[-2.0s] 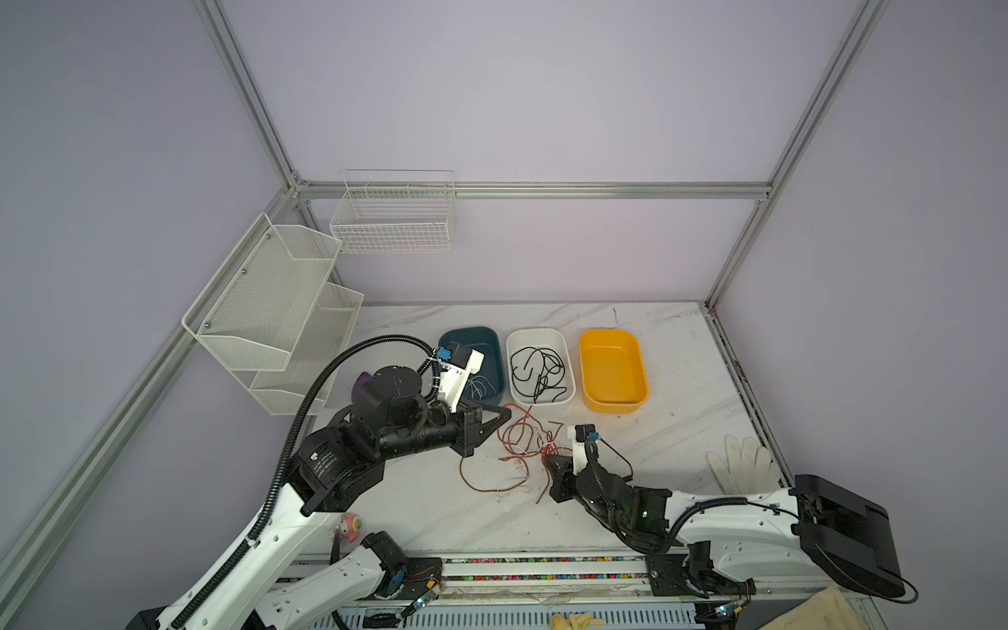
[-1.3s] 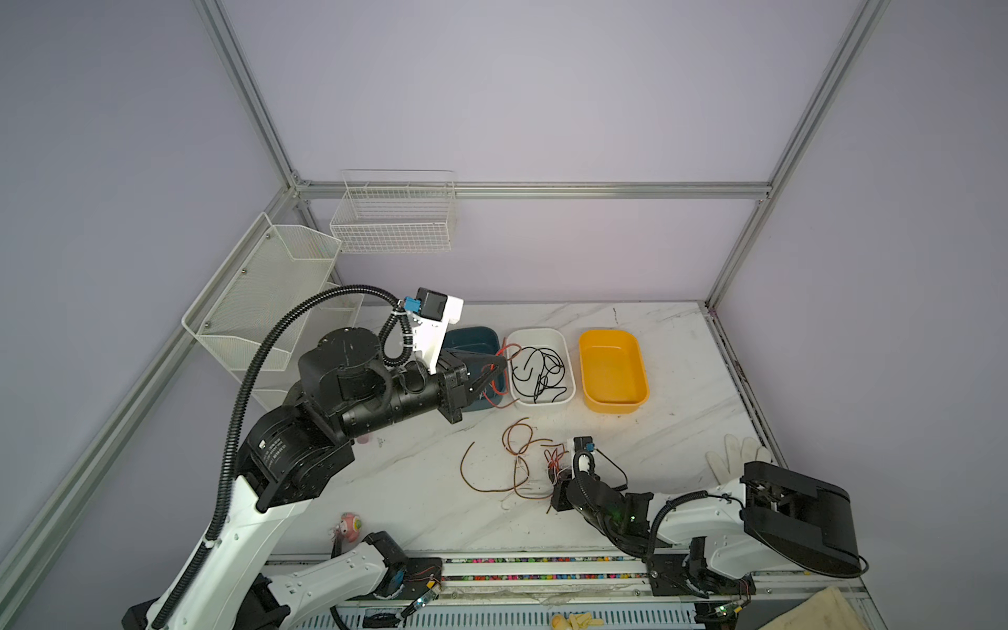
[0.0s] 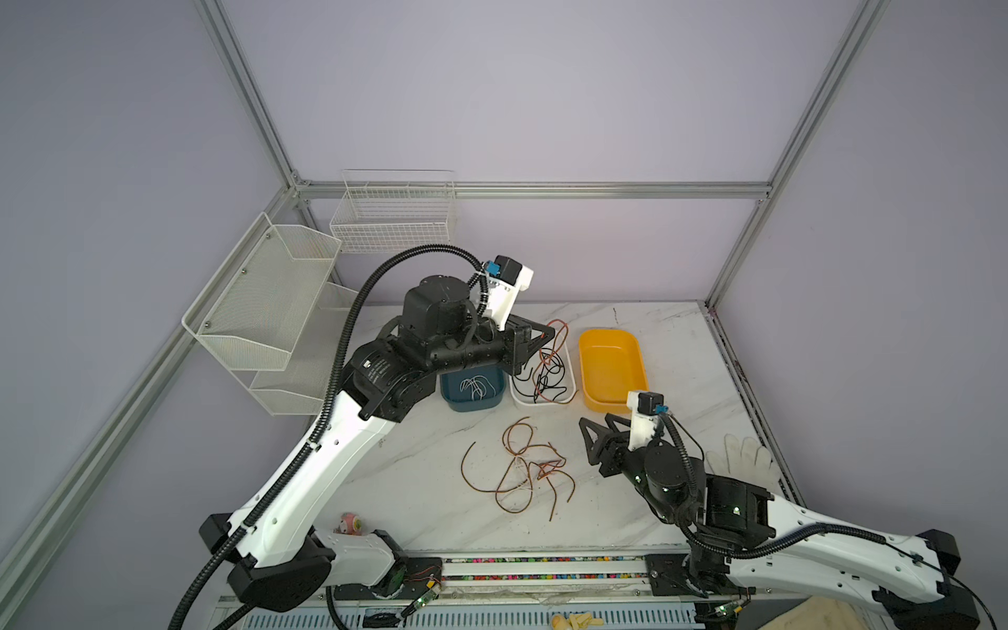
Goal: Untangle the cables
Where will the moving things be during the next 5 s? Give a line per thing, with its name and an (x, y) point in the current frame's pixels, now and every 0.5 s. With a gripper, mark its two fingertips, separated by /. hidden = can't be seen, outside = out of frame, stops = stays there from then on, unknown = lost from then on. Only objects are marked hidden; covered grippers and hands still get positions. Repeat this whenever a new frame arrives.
short red cable: (550, 358) (582, 356) (600, 355) (608, 363) (608, 378) stops
robot's left gripper: (553, 332)/(554, 333) (589, 321)/(590, 321) (609, 316)/(610, 317) (620, 328)/(621, 328) (621, 349)/(622, 349) (621, 371)/(622, 371) (619, 375)/(620, 375) (613, 377)/(619, 379) (603, 373)/(617, 379) (593, 331)/(620, 347) (545, 338)/(582, 358)
robot's right gripper: (580, 421)/(606, 417) (621, 403)/(664, 406) (682, 405)/(717, 423) (676, 405)/(714, 424) (681, 405)/(717, 424) (681, 405)/(717, 424) (680, 405)/(716, 424) (679, 405)/(715, 425) (679, 405)/(715, 425) (671, 406)/(709, 424) (627, 412)/(672, 419)

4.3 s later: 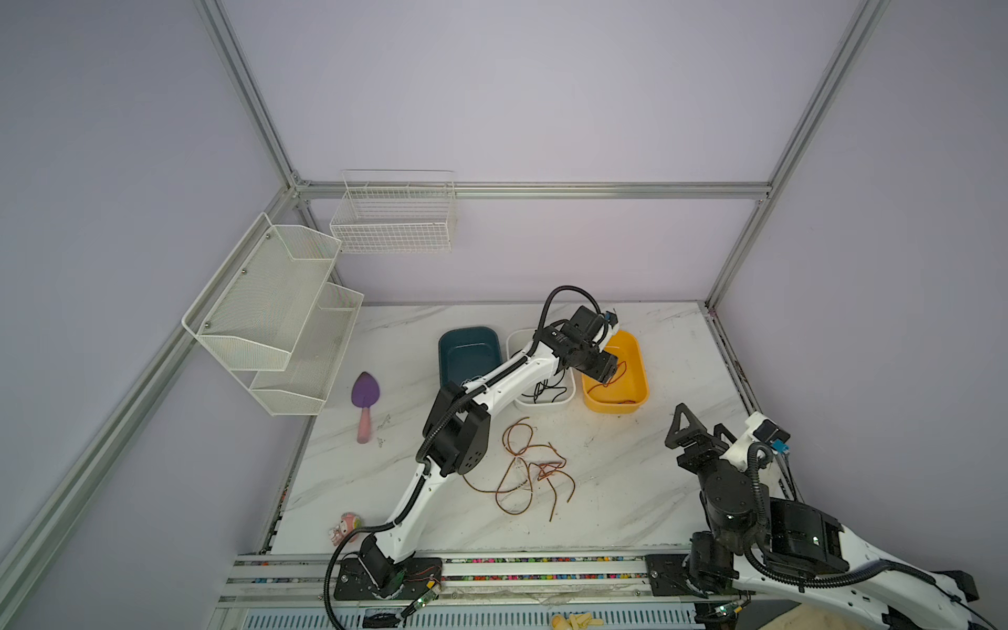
looped red cable: (554, 471) (554, 471) (554, 471) (554, 471) (554, 471) (554, 471) (554, 469) (557, 462) (564, 444) (559, 434) (542, 438)
robot's left gripper: (597, 358)/(617, 370) (565, 319)/(600, 339) (502, 362)/(542, 382) (433, 389)/(480, 404) (438, 392)/(483, 408) (439, 392)/(484, 409) (440, 392)/(484, 410) (440, 393)/(485, 410) (445, 396)/(488, 415) (493, 417)/(522, 453) (509, 430)/(532, 469)
robot's right gripper: (678, 405)/(715, 425) (650, 408)/(693, 422) (595, 418)/(638, 419) (544, 445)/(583, 444) (540, 458)/(572, 466) (544, 466)/(561, 472) (546, 469)/(555, 472) (555, 469)/(556, 469) (562, 451)/(563, 451) (564, 444)/(565, 443) (540, 456)/(541, 455)

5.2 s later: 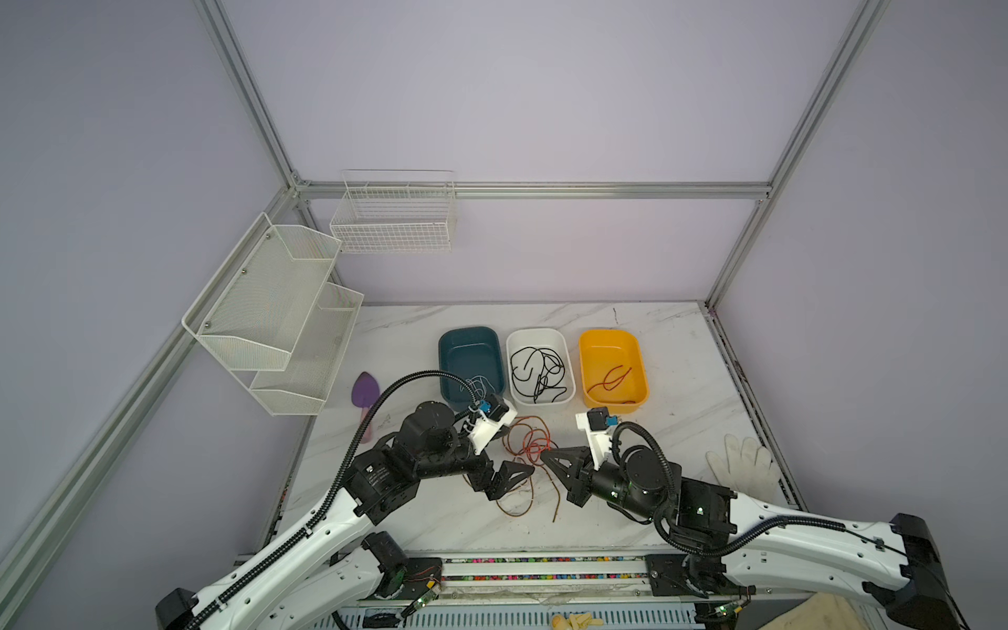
looped red cable: (535, 439) (593, 398) (614, 375) (614, 367) (606, 376) (606, 381) stops
robot's left gripper: (510, 432)/(533, 469) (510, 432)/(533, 469) (508, 430)/(532, 467) (477, 414)/(512, 441) (455, 402)/(495, 425) (455, 403)/(495, 425) (457, 405)/(496, 427) (448, 429)/(491, 437) (443, 463)/(483, 452) (443, 476)/(481, 461) (449, 475)/(479, 463)
robot's right gripper: (542, 453)/(543, 453) (596, 408)/(597, 408) (614, 380)/(615, 380) (611, 366)/(612, 366) (602, 370)/(603, 370) (600, 368)/(603, 369) (599, 361)/(612, 367) (606, 369)/(626, 374) (616, 373)/(652, 377) (647, 385)/(687, 388) (655, 395)/(695, 399)

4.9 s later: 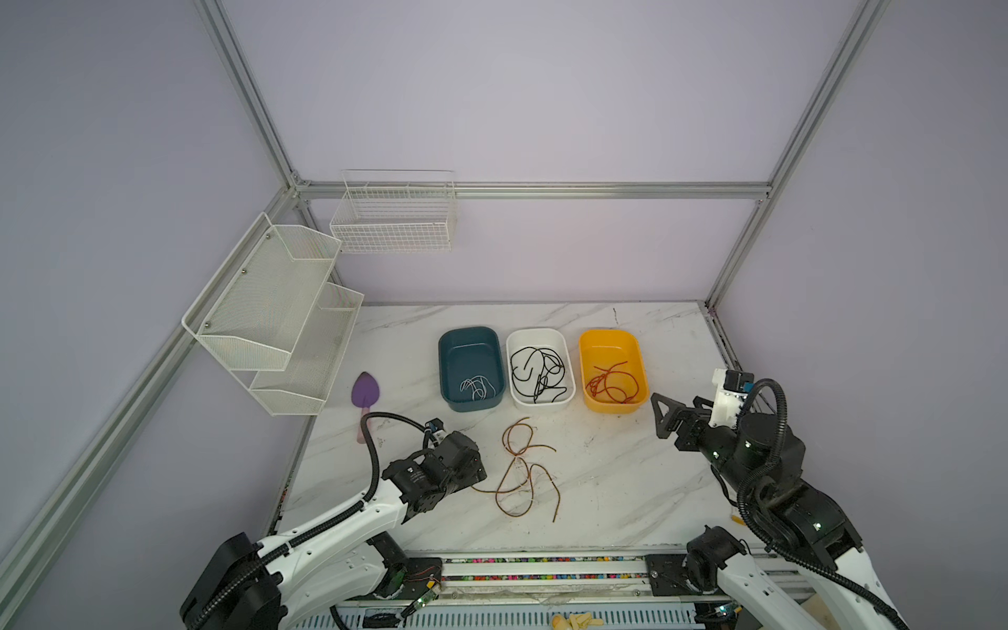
long red cable: (507, 460) (507, 460) (507, 460) (508, 458) (509, 455) (510, 452) (514, 442) (531, 421) (543, 408) (553, 399) (562, 389)
reddish-brown cable: (529, 485) (529, 485) (529, 485) (529, 484) (530, 480) (532, 475) (536, 468) (538, 462) stops
robot's left gripper: (448, 474)/(479, 462) (454, 473)/(477, 463) (455, 467)/(467, 462) (459, 462)/(463, 461) (464, 466)/(465, 465) (478, 441)/(480, 441) (499, 409)/(500, 409) (520, 370)/(521, 370) (542, 342)/(544, 342) (561, 321)/(563, 322) (565, 316)/(566, 317)
robot's right gripper: (653, 396)/(693, 399) (657, 393)/(697, 397) (659, 393)/(699, 397) (659, 393)/(699, 397) (660, 394)/(700, 398) (660, 393)/(700, 398) (662, 392)/(702, 397) (662, 392)/(702, 397) (657, 395)/(696, 396) (641, 391)/(678, 387) (612, 394)/(635, 379)

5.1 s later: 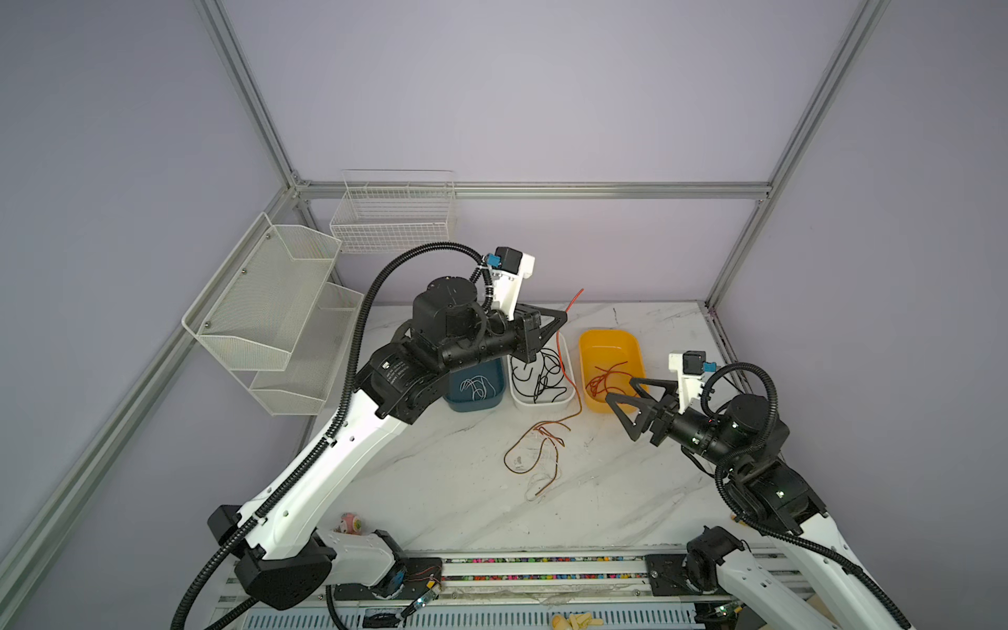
long red cable: (564, 387) (563, 387) (561, 386) (558, 387) (572, 394) (593, 375) (610, 360) (615, 359) stops
robot's left gripper: (564, 316)/(565, 316) (560, 312)/(561, 312) (560, 313)/(561, 313) (552, 320)/(553, 320) (529, 336)/(540, 337) (523, 389)/(541, 394) (531, 425)/(545, 428) (552, 440)/(562, 443) stops
robot's right gripper: (608, 397)/(630, 382) (589, 408)/(607, 390) (561, 412)/(574, 399) (563, 403)/(564, 402) (579, 390)/(580, 389) (603, 366)/(604, 365) (616, 355)/(617, 355) (617, 357)/(617, 356) (619, 357)/(620, 357) stops

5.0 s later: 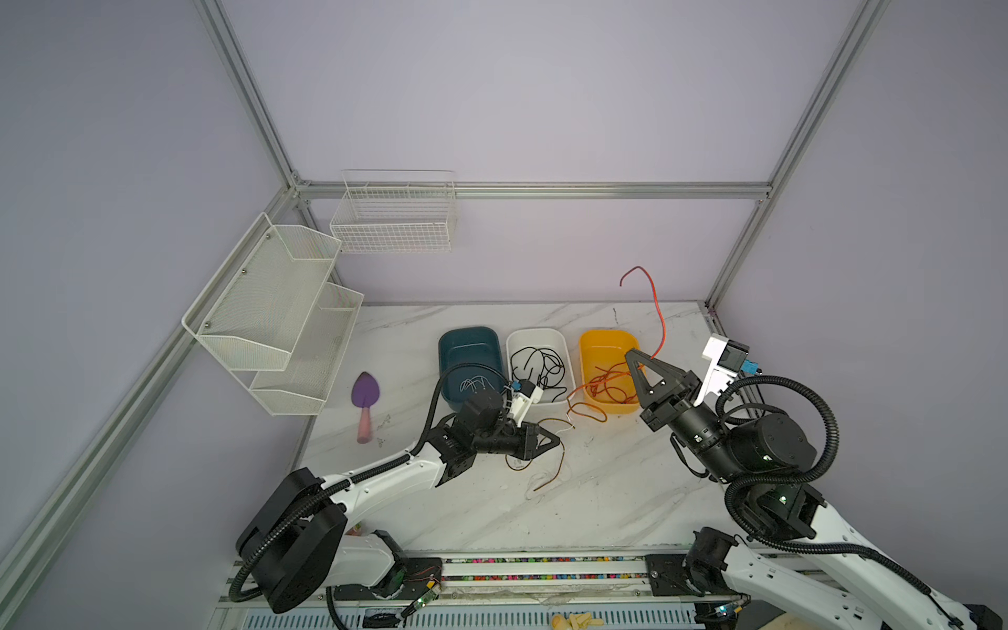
long red cable: (622, 356) (636, 350) (634, 352) (631, 354) (628, 356) (624, 355) (621, 356) (614, 362) (608, 368) stops
robot's left gripper: (558, 442)/(559, 442) (549, 456)/(550, 456) (544, 460)/(545, 460) (542, 445)/(549, 446) (521, 398)/(541, 403) (466, 366)/(505, 371) (425, 362)/(469, 358) stops
robot's right gripper: (625, 354)/(626, 353) (638, 340)/(639, 340) (639, 338)/(640, 338) (630, 340)/(631, 340) (632, 336)/(633, 337) (630, 331)/(632, 331) (629, 326)/(631, 327) (616, 332)/(617, 332) (607, 346)/(608, 346) (605, 355)/(606, 356) (604, 363)/(605, 363)

